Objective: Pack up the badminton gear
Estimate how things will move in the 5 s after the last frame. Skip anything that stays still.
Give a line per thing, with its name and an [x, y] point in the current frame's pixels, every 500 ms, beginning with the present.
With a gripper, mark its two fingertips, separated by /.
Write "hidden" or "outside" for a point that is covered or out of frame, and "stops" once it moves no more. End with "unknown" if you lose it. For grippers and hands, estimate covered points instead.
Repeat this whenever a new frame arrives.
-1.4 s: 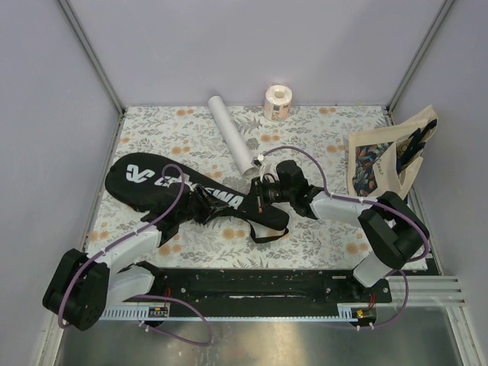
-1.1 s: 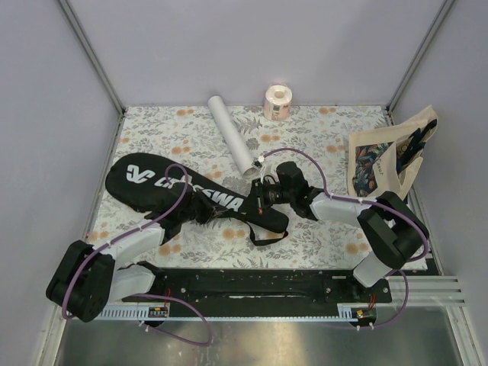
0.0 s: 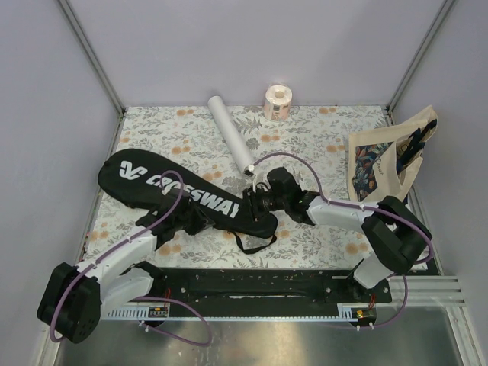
robot's left gripper: [213, 223]/[213, 223] [215, 221]/[215, 221] [216, 220]/[216, 220] [217, 220]/[217, 220] [218, 220]/[218, 220] [216, 220]/[216, 220] [215, 208]/[215, 208] [215, 206]/[215, 206] [208, 205]/[208, 205] [193, 218]/[193, 218] [191, 232]/[197, 227]
robot's right gripper: [234, 220]/[237, 217] [232, 241]/[240, 240] [225, 232]/[234, 232] [227, 229]/[236, 230] [235, 224]/[235, 224] [243, 224]/[243, 224] [235, 224]/[249, 213] [247, 232]/[255, 215] [248, 222]/[248, 222] [253, 222]/[253, 222] [246, 224]/[246, 224]

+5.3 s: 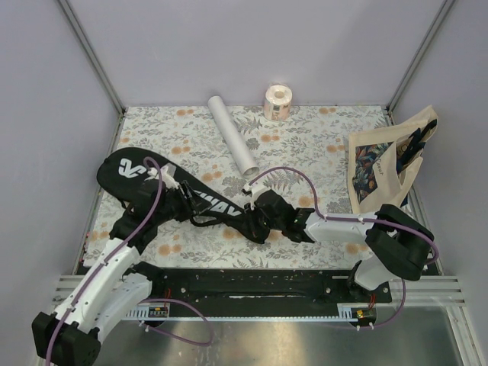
robot's left gripper: [202, 207]/[210, 203] [208, 223]/[218, 220] [209, 226]/[219, 223] [206, 230]/[216, 220] [211, 218]/[214, 214] [212, 221]/[212, 221] [212, 220]/[212, 220] stops
robot's right gripper: [243, 226]/[243, 226] [242, 227]/[242, 227] [241, 225]/[241, 225] [242, 227]/[242, 227] [242, 230]/[242, 230] [245, 230]/[245, 230] [242, 230]/[245, 229] [231, 226]/[238, 222] [221, 231]/[231, 229] [219, 228]/[229, 227] [224, 226]/[235, 223]

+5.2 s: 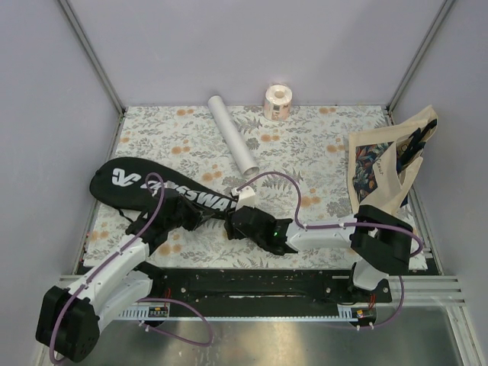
robot's left gripper: [213, 213]/[213, 213] [214, 211]/[214, 211] [217, 211]/[217, 211] [212, 218]/[212, 218] [213, 216]/[213, 216] [213, 216]/[213, 216] [213, 218]/[213, 218] [211, 216]/[211, 216] [207, 212]/[207, 212] stops
robot's right gripper: [225, 225]/[237, 220] [223, 220]/[235, 214] [231, 212]/[231, 212] [247, 210]/[247, 210] [233, 223]/[238, 217] [222, 222]/[228, 212] [224, 218]/[224, 218] [233, 214]/[233, 214] [254, 209]/[254, 209] [266, 205]/[266, 205] [277, 207]/[277, 207]

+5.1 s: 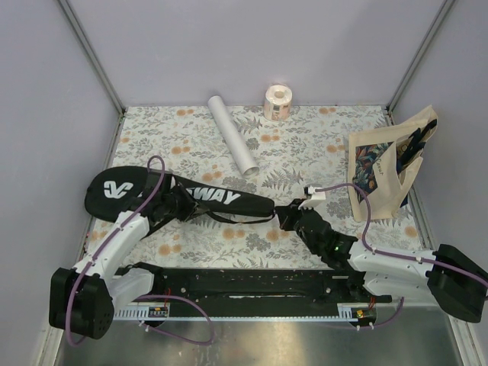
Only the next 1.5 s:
black Crossway racket bag: [170, 197] [199, 200] [204, 201] [204, 201]
robot's left gripper: [206, 209]/[206, 209] [185, 203]/[197, 193] [183, 183]/[204, 178] [188, 169]/[206, 171]
robot's right gripper: [278, 206]/[278, 206] [315, 203]/[321, 205] [287, 187]/[313, 187] [311, 186]/[336, 188]

